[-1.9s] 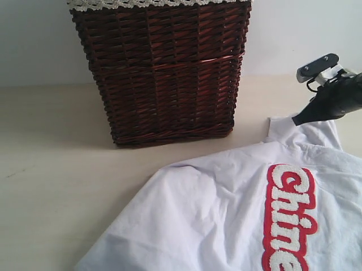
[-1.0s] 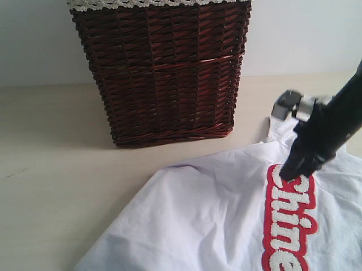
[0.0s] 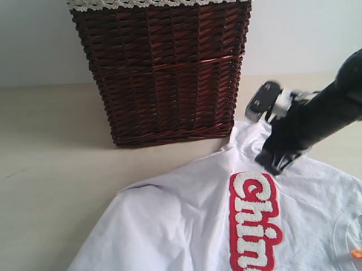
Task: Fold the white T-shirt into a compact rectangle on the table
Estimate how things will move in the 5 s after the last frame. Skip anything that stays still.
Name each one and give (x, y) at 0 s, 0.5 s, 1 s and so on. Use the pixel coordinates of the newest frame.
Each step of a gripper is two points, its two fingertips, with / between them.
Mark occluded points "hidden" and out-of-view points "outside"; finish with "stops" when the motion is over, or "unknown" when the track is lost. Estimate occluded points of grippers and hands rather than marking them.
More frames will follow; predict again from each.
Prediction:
white T-shirt: (234, 215) (234, 215) (236, 214) (242, 213) (245, 211) (249, 206) stops
robot's right gripper: (258, 162)/(268, 145) (295, 137)/(300, 134) (306, 125)/(308, 124) (311, 101)/(313, 100) (298, 134)/(299, 133) (301, 118)/(303, 117) (323, 49)/(326, 48) outside outside outside outside

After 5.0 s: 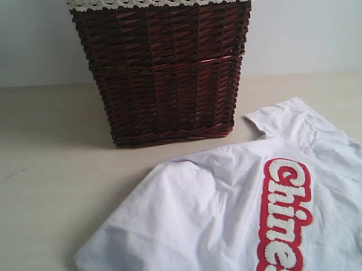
robot's left gripper: outside outside outside (31, 141)/(32, 141) (59, 136)/(59, 136) (77, 131)/(78, 131) (132, 172)/(132, 172) (137, 183)/(144, 198) (165, 227)/(165, 228) (139, 184)/(149, 208) (160, 220)/(160, 221)

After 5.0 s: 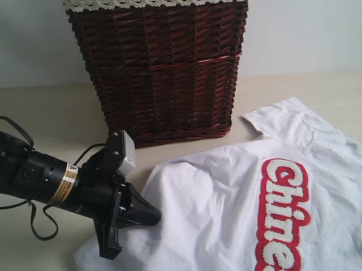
white T-shirt: (251, 204) (251, 204) (251, 204) (245, 203) (256, 203) (261, 204) (255, 204) (255, 204) (245, 201) (229, 196) (224, 198)
robot's left gripper: (160, 220)/(160, 221) (140, 190)/(149, 212) (146, 220)/(147, 223) (162, 187)/(163, 189) outside (206, 234)/outside (129, 100)/(146, 122) (153, 173)/(160, 193) (161, 180)/(161, 181) (128, 111)/(129, 113) (116, 99)/(133, 122)

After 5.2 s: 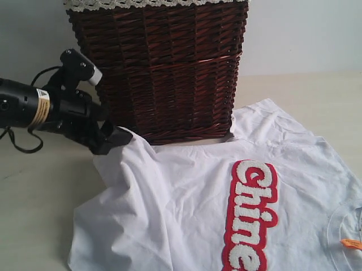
white T-shirt: (225, 200) (225, 200) (224, 201) (216, 201) (213, 201) (213, 201) (212, 201) (211, 202) stops
robot's left gripper: (110, 118)/(132, 140) (98, 163)/(112, 193) (106, 167)/(107, 167) (50, 135)/(51, 135) (59, 194)/(59, 194) (77, 247)/(77, 247) (70, 265)/(70, 266) outside (75, 249)/(75, 250) (102, 156)/(103, 156) (102, 165)/(103, 165)

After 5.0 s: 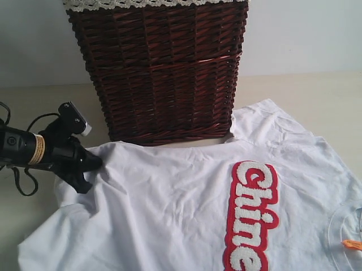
robot's left gripper: (102, 165)/(103, 165) (60, 151)/(60, 152) (34, 214)/(34, 215) (37, 237)/(37, 238) (16, 261)/(16, 261) outside (9, 190)/(10, 190) (69, 160)/(69, 160) (67, 156)/(67, 156) (64, 127)/(64, 127) (107, 180)/(107, 180)

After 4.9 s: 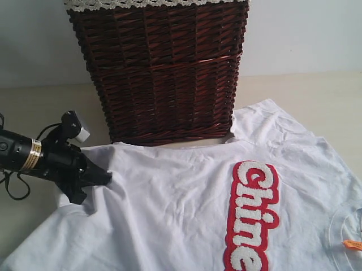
white T-shirt: (208, 203) (187, 202) (178, 202) (180, 203) stops
robot's left gripper: (109, 181)/(109, 181) (77, 169)/(77, 169) (79, 205)/(79, 206) (129, 244)/(129, 244) (115, 178)/(115, 178) (50, 130)/(51, 131) (56, 146)/(56, 146) (82, 164)/(83, 164) (82, 164)/(82, 164) (107, 184)/(107, 185) (97, 181)/(97, 182)
robot's right gripper: outside outside outside outside outside outside outside outside (273, 97)/(274, 97) (242, 162)/(242, 162) (274, 187)/(274, 187)

